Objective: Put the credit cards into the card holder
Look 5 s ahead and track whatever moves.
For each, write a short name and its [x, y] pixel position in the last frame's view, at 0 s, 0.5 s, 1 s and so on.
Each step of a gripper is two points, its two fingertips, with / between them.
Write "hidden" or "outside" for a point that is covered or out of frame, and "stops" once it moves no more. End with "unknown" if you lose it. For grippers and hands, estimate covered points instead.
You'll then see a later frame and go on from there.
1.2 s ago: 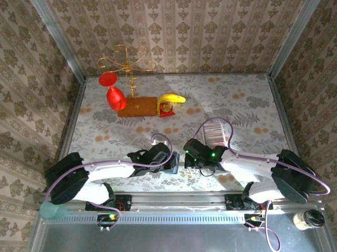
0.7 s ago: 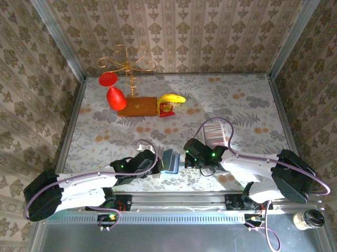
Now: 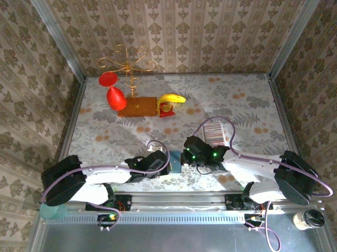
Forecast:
robot's left gripper: [169, 166]/[169, 166] [171, 166]/[171, 166] [171, 166]/[171, 166] [171, 166]/[171, 166] [170, 166]/[170, 166] [170, 166]/[170, 166] [168, 166]/[168, 166] [152, 161]/[156, 160] [134, 152]/[152, 150] [115, 131]/[136, 128] [84, 131]/[102, 122]
robot's right gripper: [183, 159]/[183, 159] [178, 159]/[178, 159] [178, 160]/[178, 160] [177, 160]/[177, 160] [176, 160]/[176, 160] [176, 160]/[176, 160] [176, 160]/[176, 160] [176, 159]/[177, 160] [170, 150]/[180, 151] [198, 122]/[213, 119] [239, 116]/[258, 120]

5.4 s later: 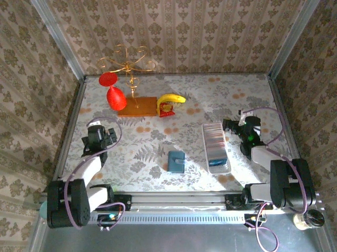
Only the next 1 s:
robot's left gripper: [90, 136]/[108, 130] [98, 121]/[117, 120] [98, 121]/[116, 119]

